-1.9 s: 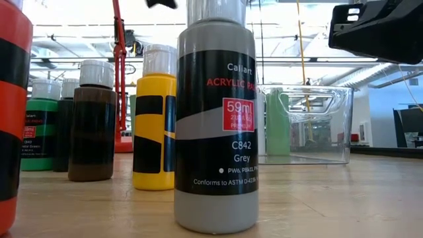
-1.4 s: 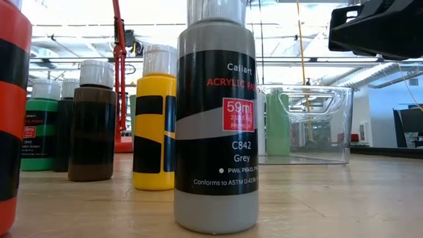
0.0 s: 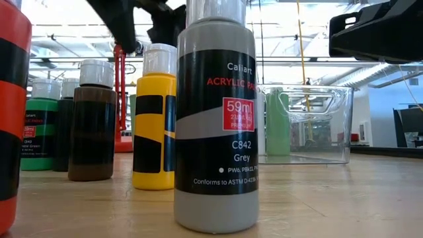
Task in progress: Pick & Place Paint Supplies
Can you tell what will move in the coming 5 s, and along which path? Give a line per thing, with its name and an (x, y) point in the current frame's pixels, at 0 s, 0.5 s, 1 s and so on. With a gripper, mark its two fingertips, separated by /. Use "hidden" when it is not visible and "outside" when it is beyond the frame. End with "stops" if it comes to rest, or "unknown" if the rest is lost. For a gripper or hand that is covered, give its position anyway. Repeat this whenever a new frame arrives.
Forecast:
robot's left gripper: (168, 70)/(130, 56) (176, 93)/(141, 86) (172, 106)/(139, 101) (172, 104)/(136, 99) (159, 102)/(146, 99) (190, 25)/(182, 19) (234, 34)/(236, 31) (237, 89)/(239, 88) (238, 110)/(241, 110) (237, 117)/(239, 116) (237, 113)/(242, 112)

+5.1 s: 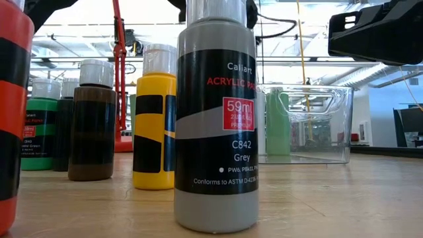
green paint bottle: (40, 126) (40, 126) (40, 126) (40, 126) (40, 126) (40, 126) (39, 126) (39, 126) (37, 122) (157, 3) (249, 47)
robot's left gripper: (232, 108)/(237, 107) (165, 41)/(159, 30) (88, 37)/(63, 20) (53, 74)/(3, 51) (77, 78)/(34, 64) (63, 94)/(10, 82) (67, 94)/(16, 84) (58, 93)/(30, 88) (52, 89)/(35, 86) outside (238, 28)/(238, 26)

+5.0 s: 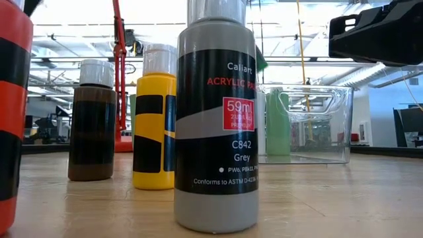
green paint bottle: (249, 47) (252, 79) (255, 112) (265, 132) stops
robot's left gripper: (238, 28)/(238, 26) (254, 82)/(255, 82) (257, 106)/(259, 107) (255, 108)/(259, 111) (226, 36)/(225, 33) outside (111, 34)/(91, 25) (120, 63)/(75, 46) (120, 95)/(67, 86) (118, 97)/(73, 90) (102, 97)/(84, 95)

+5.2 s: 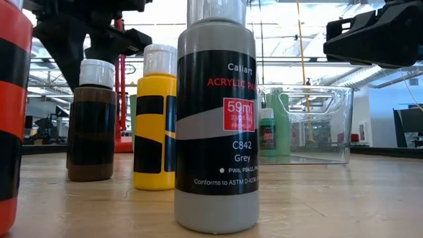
black paint bottle: (85, 126) (104, 101) hidden (279, 89) (283, 121) (282, 126) (287, 131) stops
robot's left gripper: (93, 99)/(77, 97) (154, 33)/(144, 30) (239, 2)/outside (278, 75)/(280, 74) (280, 107)/(282, 107) (280, 106)/(284, 107) (261, 40)/(265, 36) outside (135, 13)/(135, 13) (126, 40)/(125, 40) (120, 67)/(120, 67)
robot's right gripper: (328, 47)/(327, 47) (328, 47)/(327, 47) (328, 41)/(327, 41) (358, 20)/(358, 20) (383, 5)/(382, 5) (383, 5)/(382, 5) (382, 6)/(381, 6) (382, 5)/(381, 5) (359, 12)/(359, 12) (338, 32)/(337, 32) (305, 22)/(304, 22)

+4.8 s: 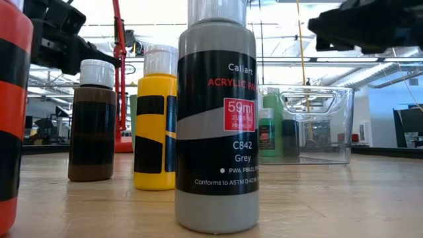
grey paint bottle: (217, 114) (217, 114) (217, 114) (217, 114) (217, 114) (217, 114) (217, 114) (213, 111) (214, 113) (213, 112) (231, 111)
robot's right gripper: (313, 20)/(312, 21) (302, 22)/(302, 22) outside/(225, 0) outside/(179, 16) (175, 29)/(173, 48) outside outside/(212, 23) (249, 9)/(215, 43) outside/(199, 29) outside/(212, 10) (248, 12)/(214, 39)

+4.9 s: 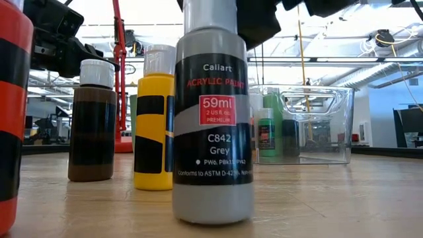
grey paint bottle: (212, 110) (283, 113) (311, 111) (331, 109) (325, 112) (313, 112) (290, 109) (267, 105) (251, 115) (252, 132) (252, 132)
robot's right gripper: outside/(217, 33) outside/(245, 11) outside outside outside/(263, 34) (325, 15)/(278, 30) outside (257, 25)/(257, 28) (243, 81)/(244, 82) (240, 98)/(242, 98) (236, 79)/(239, 81)

